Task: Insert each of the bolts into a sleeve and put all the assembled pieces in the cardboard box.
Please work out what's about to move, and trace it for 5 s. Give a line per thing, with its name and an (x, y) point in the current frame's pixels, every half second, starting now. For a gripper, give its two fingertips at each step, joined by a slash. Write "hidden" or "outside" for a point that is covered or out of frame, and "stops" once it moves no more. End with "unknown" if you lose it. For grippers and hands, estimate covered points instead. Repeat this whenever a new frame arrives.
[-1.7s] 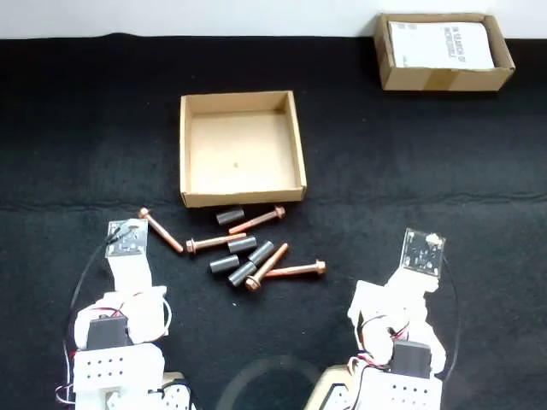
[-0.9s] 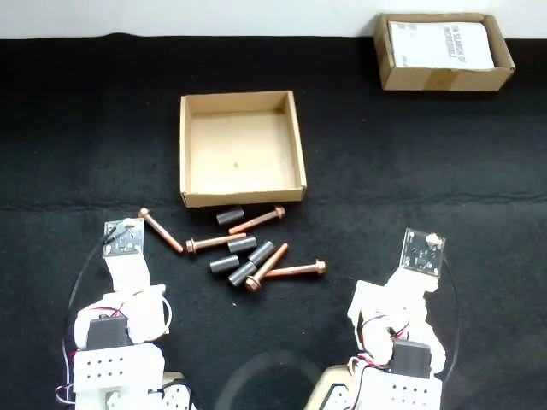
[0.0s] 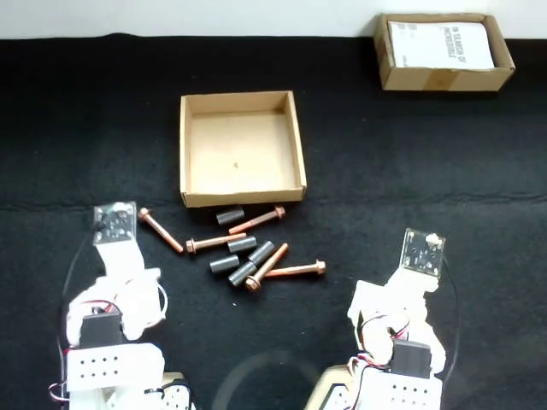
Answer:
left gripper: (132, 280)/(123, 280) (109, 266)/(100, 266) (87, 252)/(76, 251) (89, 226)/(79, 225) (114, 241)/(105, 237) (123, 252)/(115, 248) (92, 247)/(84, 243) (67, 258)/(58, 255) (65, 264)/(57, 262) stops
right gripper: (385, 301)/(393, 303) (385, 301)/(393, 303) (385, 301)/(393, 303) (373, 290)/(382, 291) (355, 272)/(364, 272) (350, 267)/(360, 266) (292, 278)/(299, 270) (258, 283)/(259, 267) (246, 272)/(245, 247) (244, 263)/(241, 236) (244, 258)/(240, 233)

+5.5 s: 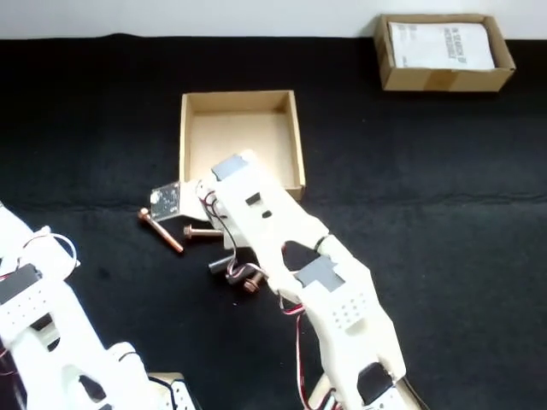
copper bolt: (213, 233) (215, 249) stops
left gripper: (66, 265)/(57, 263) (66, 265)/(57, 263) (73, 260)/(64, 258) (79, 251)/(71, 249) (125, 222)/(118, 217) (199, 228)/(197, 220) (245, 240)/(247, 222) (261, 246)/(265, 223) (269, 249)/(273, 229) (270, 248)/(273, 232) (272, 246)/(273, 236)
right gripper: (244, 254)/(239, 231) (244, 244)/(241, 231) (243, 217)/(241, 202) (285, 119)/(296, 105) (426, 222)/(443, 215) (501, 295)/(517, 298) (514, 317)/(526, 325) (510, 314)/(523, 323) (507, 312)/(521, 320) stops

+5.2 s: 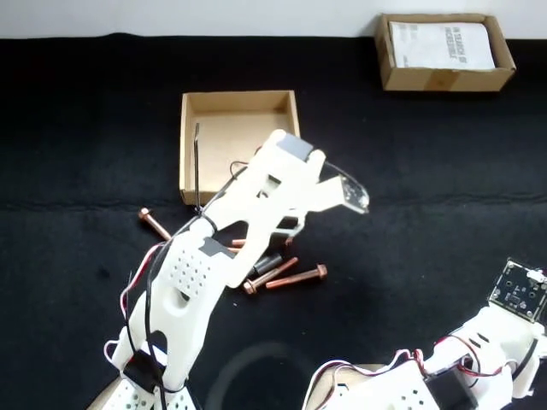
copper bolt: (263, 242) hidden hidden (254, 137) (286, 192) (303, 197) (319, 201) (335, 206) (331, 223) (322, 243) (325, 173)
dark grey sleeve: hidden hidden hidden (396, 250) (332, 243) hidden hidden hidden hidden (327, 241) (329, 169)
left gripper: (273, 246)/(273, 237) (277, 210)/(273, 202) (281, 174)/(273, 167) (262, 137)/(247, 131) (296, 193)/(282, 184) (313, 197)/(299, 188) (329, 200)/(315, 191) (346, 204)/(332, 195) (342, 220)/(327, 211) (309, 269)/(277, 233) (185, 222)/(178, 220)
right gripper: (504, 311)/(518, 319) (476, 293)/(492, 298) (449, 275)/(467, 277) (379, 231)/(399, 237) (314, 229)/(334, 231) (313, 227)/(334, 229) (313, 226)/(333, 228) (312, 225)/(332, 226) (309, 222)/(329, 223) (307, 220)/(328, 221) (311, 153)/(333, 154)

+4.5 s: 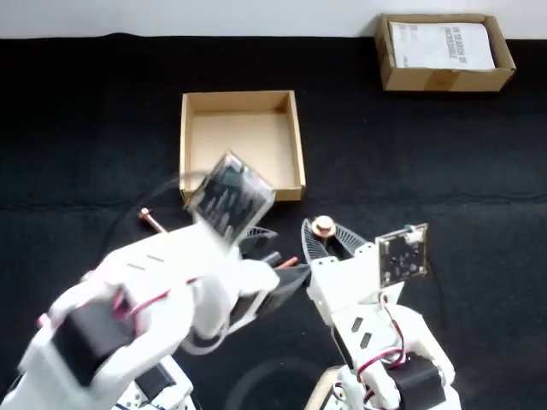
copper bolt: (322, 243) (325, 173) hidden hidden hidden hidden hidden hidden hidden hidden hidden
dark grey sleeve: (327, 241) (329, 169) hidden hidden hidden hidden hidden hidden hidden hidden hidden
left gripper: (309, 269)/(277, 233) (185, 222)/(178, 220) (120, 223)/(111, 220) (79, 239)/(69, 239) (68, 248)/(59, 250) (67, 245)/(59, 248) (67, 245)/(59, 248) (67, 245)/(59, 248) (67, 245)/(59, 248) (71, 245)/(62, 247) (79, 244)/(69, 246)
right gripper: (307, 220)/(328, 221) (311, 153)/(333, 154) (282, 132)/(295, 122) (257, 160)/(262, 146) (242, 185)/(245, 167) (231, 187)/(236, 163) (228, 244)/(229, 220) (240, 241)/(238, 215) (235, 228)/(232, 208) (230, 214)/(228, 198) (227, 199)/(226, 183)

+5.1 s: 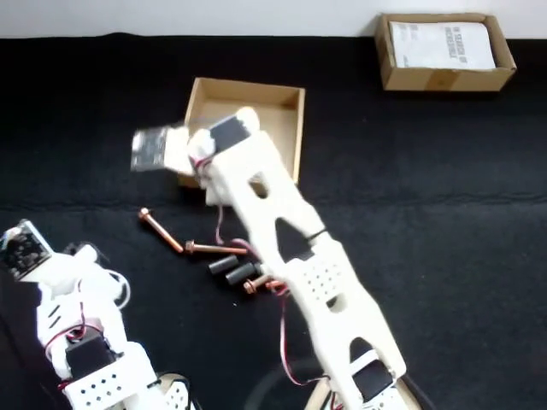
copper bolt: (215, 249) (215, 249) (215, 249) (215, 249) (215, 249) (215, 249) (216, 246) (216, 246) (216, 241) (212, 220) (228, 181)
dark grey sleeve: (223, 265) (223, 265) (223, 265) (223, 265) (223, 265) (223, 265) (223, 265) (224, 265) (209, 276) (203, 280) (203, 280)
left gripper: (80, 244)/(71, 246) (111, 236)/(102, 237) (143, 228)/(132, 227) (182, 249)/(169, 245) (220, 253)/(185, 249) (229, 254)/(189, 249) (234, 243)/(195, 242) (234, 244)/(196, 242) (222, 235)/(204, 236) (213, 211)/(203, 215) (231, 172)/(220, 174)
right gripper: (227, 196)/(226, 180) (249, 202)/(253, 188) (271, 209)/(280, 197) (302, 221)/(313, 210) (308, 224)/(319, 213) (304, 237)/(315, 225) (299, 248)/(309, 237) (298, 247)/(309, 236) (307, 230)/(318, 219) (314, 220)/(325, 209) (321, 212)/(333, 201)

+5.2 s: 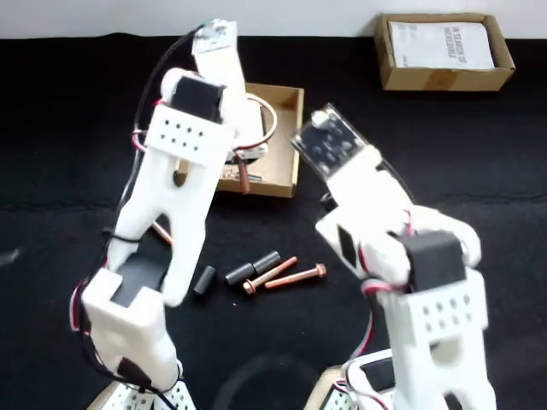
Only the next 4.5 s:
copper bolt: (240, 163) (231, 133) (239, 128) (254, 130) (260, 133) (262, 138) (265, 142) (265, 148) (262, 161) (262, 182)
dark grey sleeve: (330, 203) (334, 240) (298, 228) (272, 218) (273, 213) (279, 205) (276, 200) (275, 196) hidden hidden
left gripper: (244, 155)/(233, 156) (239, 127)/(225, 128) (248, 127)/(233, 126) (262, 129)/(247, 128) (267, 130)/(253, 129) (270, 136)/(256, 134) (272, 139)/(258, 137) (273, 146)/(258, 144) (270, 158)/(256, 156) (271, 179)/(256, 177)
right gripper: (323, 208)/(336, 196) (324, 244)/(339, 233) (285, 231)/(303, 220) (258, 221)/(279, 211) (258, 215)/(280, 205) (262, 206)/(285, 196) (260, 202)/(282, 190) (257, 199)/(280, 186) stops

